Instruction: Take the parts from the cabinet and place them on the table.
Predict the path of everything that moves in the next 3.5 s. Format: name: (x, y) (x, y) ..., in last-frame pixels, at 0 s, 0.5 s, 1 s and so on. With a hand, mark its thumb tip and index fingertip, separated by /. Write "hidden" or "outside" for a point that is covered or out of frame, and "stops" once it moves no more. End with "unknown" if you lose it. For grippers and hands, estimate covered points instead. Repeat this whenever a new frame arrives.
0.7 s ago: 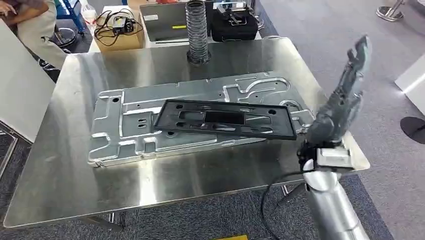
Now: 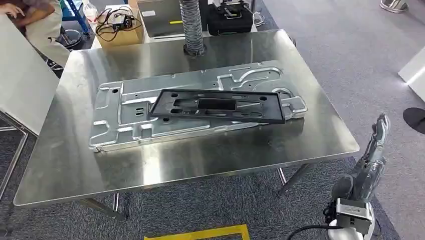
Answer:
right robot hand: (374, 125)/(384, 114) (353, 157)/(367, 142) (332, 189)/(350, 169) outside outside outside outside outside

